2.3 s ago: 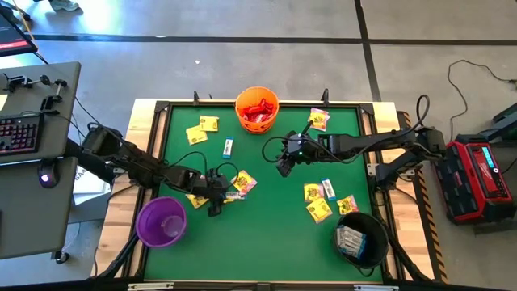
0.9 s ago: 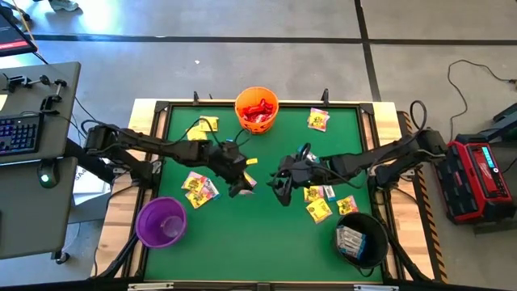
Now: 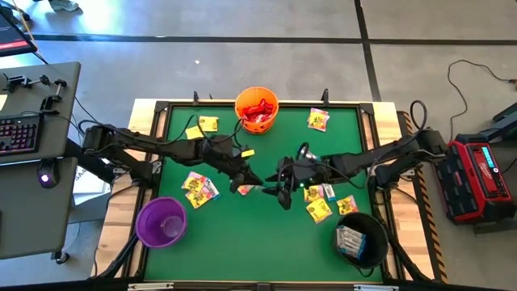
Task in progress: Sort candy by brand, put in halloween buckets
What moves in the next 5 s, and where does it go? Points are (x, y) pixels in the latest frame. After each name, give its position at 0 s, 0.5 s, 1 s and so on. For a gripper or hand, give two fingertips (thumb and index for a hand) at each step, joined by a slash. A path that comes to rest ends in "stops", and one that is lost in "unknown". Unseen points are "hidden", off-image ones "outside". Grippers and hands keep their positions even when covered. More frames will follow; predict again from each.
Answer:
blue and white candy bar: (260, 187) (264, 189) (269, 188) (302, 203) hidden hidden hidden (352, 238) stops
robot's left gripper: (262, 184)/(262, 184) (266, 178)/(266, 178) (268, 174)/(267, 175) (268, 163)/(267, 168) (267, 163)/(267, 167) (267, 163)/(266, 168) (265, 165)/(265, 169) (265, 161)/(265, 166) stops
robot's right gripper: (263, 190)/(266, 181) (264, 188)/(265, 182) (265, 186)/(266, 186) (298, 197)/(298, 197) (359, 226)/(359, 226) (366, 236)/(366, 236) (360, 238)/(363, 233) (344, 200)/(351, 194) (324, 185)/(333, 182) (322, 182)/(333, 179) (320, 177)/(331, 175)

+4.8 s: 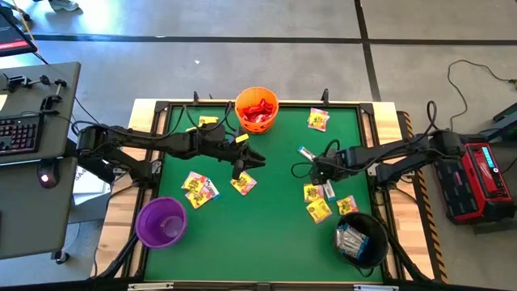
blue and white candy bar: (328, 189) (328, 189) (328, 189) (333, 189) (341, 187) (341, 187) (341, 187) (342, 189) (329, 194) hidden hidden
robot's right gripper: (320, 178)/(331, 176) (318, 175)/(329, 172) (319, 181)/(330, 179) (324, 181)/(327, 180) (322, 179)/(322, 179) (329, 184)/(331, 182) (332, 191)/(333, 182) (333, 190)/(333, 189) (320, 186)/(320, 186) (326, 214)/(326, 214) (355, 230)/(355, 230)

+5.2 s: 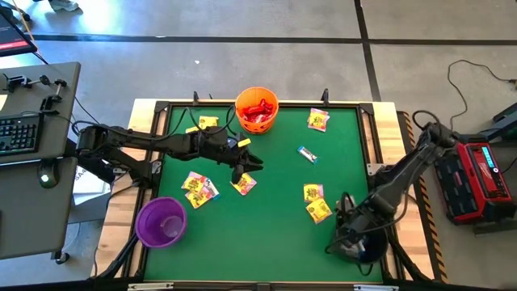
blue and white candy bar: hidden hidden hidden (332, 189) (331, 188) (331, 188) hidden hidden hidden (347, 238) (347, 240)
black bucket: (361, 237) (355, 229) (348, 215) (343, 185) (343, 184) (343, 184) (339, 189) (344, 202) (358, 224) (361, 238) (362, 238)
human hand: outside outside (499, 189)/(496, 181) (502, 189)/(496, 181) (504, 192)/(505, 184) (499, 188)/(502, 177) (495, 184)/(500, 172) (495, 188)/(499, 177) (490, 210)/(479, 197) outside outside
robot's right gripper: (350, 231)/(350, 231) (348, 234)/(350, 231) (350, 232)/(354, 227) (350, 228)/(353, 222) (343, 215)/(347, 204) (339, 212)/(339, 203) (335, 212)/(335, 211) (344, 225)/(344, 225) (364, 251)/(364, 251) (366, 264)/(365, 256) (362, 248)/(362, 245)

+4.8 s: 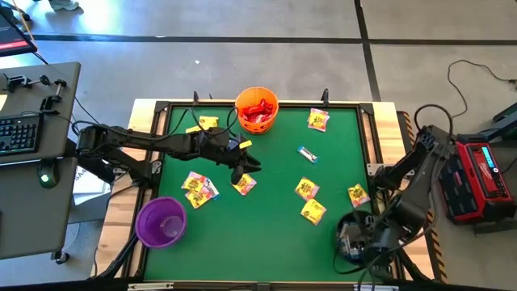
blue and white candy bar: hidden hidden hidden hidden hidden hidden (228, 148) (228, 148) (229, 148) (230, 154) (231, 160)
robot's left gripper: (260, 165)/(261, 170) (257, 167)/(258, 172) (256, 167)/(256, 172) (251, 167)/(252, 171) (249, 159)/(251, 164) (224, 151)/(230, 156) (218, 151)/(228, 155) (220, 154)/(230, 158) (220, 156)/(222, 157) (222, 158)/(222, 158) (227, 165)/(227, 165)
robot's right gripper: (371, 265)/(370, 257) (348, 220)/(348, 220) (346, 191)/(346, 191) (304, 173)/(304, 173) (298, 146)/(300, 144) (296, 147)/(303, 141) (295, 135)/(302, 130) (295, 135)/(302, 130) (294, 133)/(301, 128) (286, 133)/(292, 127) (274, 150)/(277, 141)

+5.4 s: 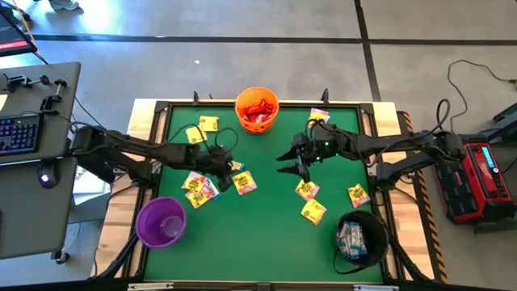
blue and white candy bar: (233, 165) (233, 167) (234, 167) (237, 165) (239, 164) (244, 168) stops
robot's left gripper: (234, 170)/(235, 172) (234, 167)/(236, 175) (225, 159)/(228, 167) (227, 163)/(228, 171) (233, 167)/(233, 167) (255, 165)/(256, 165) (245, 167)/(248, 173) (231, 162)/(234, 172) (234, 163)/(235, 172) (234, 165)/(234, 175) (237, 163)/(238, 171)
robot's right gripper: (277, 169)/(276, 160) (281, 165)/(279, 154) (280, 154)/(280, 143) (278, 150)/(279, 141) (277, 144)/(280, 136) (282, 156)/(284, 147) (286, 153)/(288, 144) (287, 152)/(288, 142) (286, 148)/(288, 138) (286, 143)/(290, 134) (286, 142)/(290, 134)

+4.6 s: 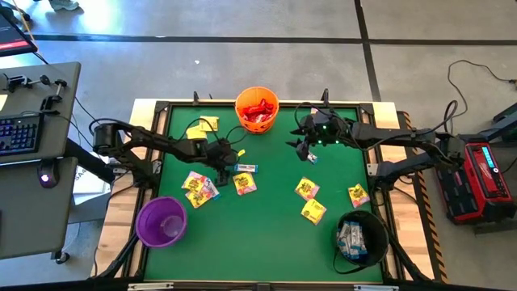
blue and white candy bar: (246, 168) (246, 167) (247, 165) (252, 167) (258, 172) (266, 171) (267, 168) (271, 165) (278, 165) (285, 165) (303, 181)
robot's left gripper: (233, 166)/(233, 175) (238, 162)/(239, 170) (239, 163)/(240, 170) (241, 168)/(241, 169) (251, 176)/(251, 176) (258, 173)/(258, 173) (259, 172)/(259, 172) (262, 169)/(262, 169) (262, 167)/(262, 167) (263, 157)/(261, 159) (263, 152)/(261, 156)
robot's right gripper: (286, 142)/(290, 133) (286, 142)/(290, 134) (286, 145)/(289, 136) (285, 150)/(287, 140) (280, 164)/(280, 153) (276, 173)/(275, 160) (278, 171)/(277, 158) (274, 168)/(273, 157) (270, 160)/(270, 160) (279, 162)/(279, 161) (307, 181)/(307, 181)

